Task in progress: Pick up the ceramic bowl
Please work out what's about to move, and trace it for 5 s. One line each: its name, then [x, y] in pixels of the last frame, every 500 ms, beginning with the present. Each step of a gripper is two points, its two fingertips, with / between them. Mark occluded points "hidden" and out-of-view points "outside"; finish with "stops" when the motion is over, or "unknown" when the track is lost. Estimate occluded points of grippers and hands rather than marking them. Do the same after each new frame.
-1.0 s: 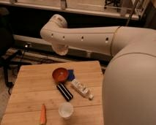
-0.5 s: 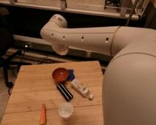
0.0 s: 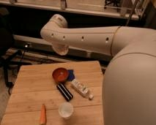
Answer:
robot's right gripper: [63, 54]/[64, 53] [63, 54]/[64, 53] [63, 54]/[64, 53] [63, 54]/[64, 53] [60, 53]/[62, 53] [48, 66]/[58, 61] [46, 72]/[61, 65] [46, 76]/[60, 69] [47, 81]/[60, 72] [52, 81]/[58, 77] [52, 78]/[53, 77]

